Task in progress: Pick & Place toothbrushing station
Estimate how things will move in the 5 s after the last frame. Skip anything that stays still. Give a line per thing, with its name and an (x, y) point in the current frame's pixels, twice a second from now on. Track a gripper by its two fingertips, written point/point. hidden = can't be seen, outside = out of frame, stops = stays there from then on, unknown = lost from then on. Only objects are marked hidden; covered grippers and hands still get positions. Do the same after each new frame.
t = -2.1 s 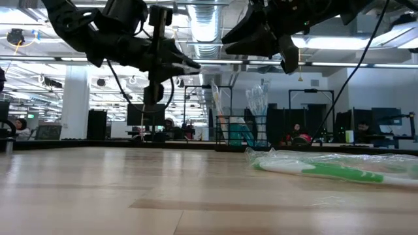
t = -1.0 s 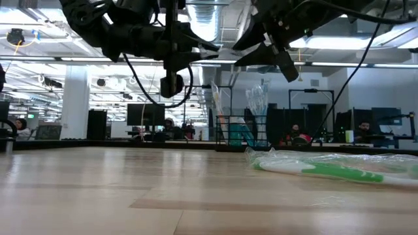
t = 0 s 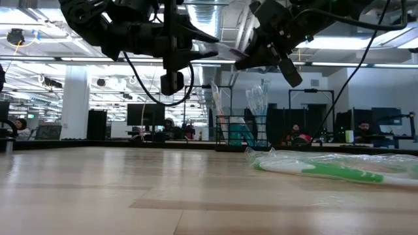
purple toothbrush in clear wrapper: (234, 54) (234, 48) (234, 46) (230, 41) (233, 31) (233, 19) (231, 15) stops
robot's left gripper: (217, 55)/(218, 45) (214, 37)/(212, 16) (208, 8)/outside (208, 5)/outside (209, 7)/outside (210, 9)/outside (210, 8)/outside outside outside outside outside
robot's right gripper: (236, 67)/(236, 66) (235, 63)/(235, 62) (235, 63)/(235, 62) (233, 62)/(233, 61) (226, 53)/(226, 53) (221, 31)/(221, 31) (218, 27)/(218, 27) (217, 29)/(217, 29) stops

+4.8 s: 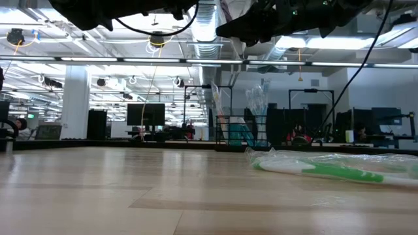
purple toothbrush in clear wrapper: (229, 18) (229, 18) (229, 18) (229, 25) (225, 38) (221, 41) (216, 46) (213, 52) (217, 65) (220, 78) (221, 84)
robot's left gripper: outside outside outside outside (226, 6)/(226, 6) (223, 16)/(223, 16) (217, 27)/(217, 27) (212, 32)/(212, 32) (220, 47)/(221, 47) (224, 62)/(224, 61) (224, 72)/(225, 72)
robot's right gripper: (217, 31)/(217, 32) (217, 32)/(217, 32) (217, 32)/(217, 32) (219, 36)/(218, 37) (224, 53)/(221, 57) (230, 68)/(227, 73) (235, 76)/(232, 81) (241, 86)/(239, 90) (242, 82)/(238, 87) stops

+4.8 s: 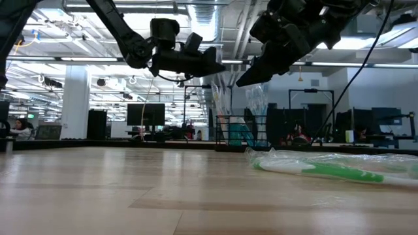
purple toothbrush in clear wrapper: (221, 82) (221, 87) (221, 93) (221, 98) (222, 103) (222, 106) (223, 108) (223, 111) (223, 114) (223, 119) (222, 120)
robot's left gripper: (224, 68)/(225, 68) (224, 72)/(224, 72) (224, 77)/(224, 77) (225, 84)/(225, 84) (225, 92)/(226, 92) (225, 93)/(226, 93) (224, 98)/(225, 98) (225, 99)/(226, 98) (223, 103)/(226, 102) (219, 103)/(227, 101) (219, 103)/(227, 101)

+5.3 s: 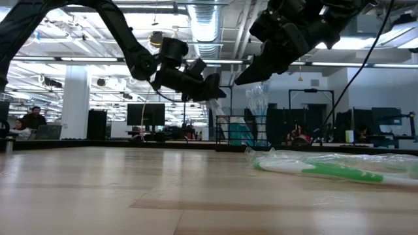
green toothbrush in clear wrapper: (343, 163) (343, 163) (343, 163) (343, 163) (343, 163) (343, 163) (343, 163) (343, 163) (342, 163) (339, 163) (328, 150)
green toothbrush in clear wrapper: (340, 171) (340, 171) (340, 171) (340, 171) (340, 171) (340, 171) (340, 171) (340, 171) (339, 171) (333, 173) (328, 175)
robot's left gripper: (218, 98)/(225, 96) (212, 81)/(219, 79) (218, 67)/(224, 64) (237, 52)/(241, 47) (258, 25)/(257, 18) (260, 32)/(259, 25) stops
robot's right gripper: (240, 78)/(236, 83) (243, 82)/(239, 86) (274, 106)/(268, 112) (307, 111)/(296, 118) (314, 120)/(303, 125) (335, 119)/(322, 126) (371, 115)/(356, 126) (374, 127)/(361, 137) (377, 156)/(368, 162) (377, 170)/(376, 170) (372, 152)/(371, 152)

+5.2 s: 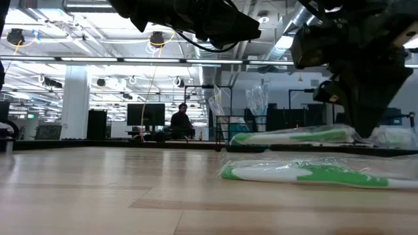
green toothbrush in clear wrapper: (321, 137) (312, 111) (288, 86) (267, 64) (253, 48) (237, 41) (227, 37) (218, 47) (216, 46) (215, 44) (215, 48)
robot's left gripper: (260, 34)/(257, 27) (259, 35)/(258, 26) (259, 37)/(260, 29) (259, 37)/(262, 27) (256, 41)/(258, 28) (252, 46)/(253, 31) (251, 39)/(250, 22) (249, 37)/(248, 19) (247, 37)/(246, 19) (245, 35)/(245, 33) (245, 38)/(245, 36)
robot's right gripper: (362, 136)/(361, 137) (340, 108)/(340, 108) (311, 80)/(311, 80) (292, 62)/(292, 62) (277, 45)/(277, 45) (267, 37)/(267, 36) (257, 28)/(257, 28) (247, 37)/(247, 37) (246, 33)/(246, 33) (246, 36)/(244, 32) (251, 34)/(244, 22)

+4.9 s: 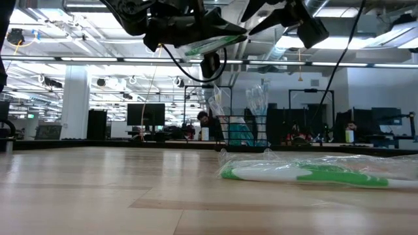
green toothbrush in clear wrapper: (214, 46) (217, 55) (221, 60) (224, 64) (222, 68) (219, 72) (218, 79) (217, 83) (217, 85) (219, 89) (221, 93)
robot's left gripper: (245, 36)/(245, 34) (245, 45)/(245, 44) (246, 46)/(246, 45) (245, 46)/(246, 45) (227, 43)/(228, 42) (222, 44)/(223, 44) (222, 65)/(223, 64) (220, 64)/(221, 64) (222, 66)/(223, 65) (229, 71)/(230, 71) (233, 73)/(234, 73)
robot's right gripper: (250, 34)/(244, 24) (263, 33)/(258, 23) (280, 57)/(277, 52) (287, 77)/(284, 72) (282, 78)/(281, 73) (287, 76)/(287, 74) (296, 75)/(296, 74) stops

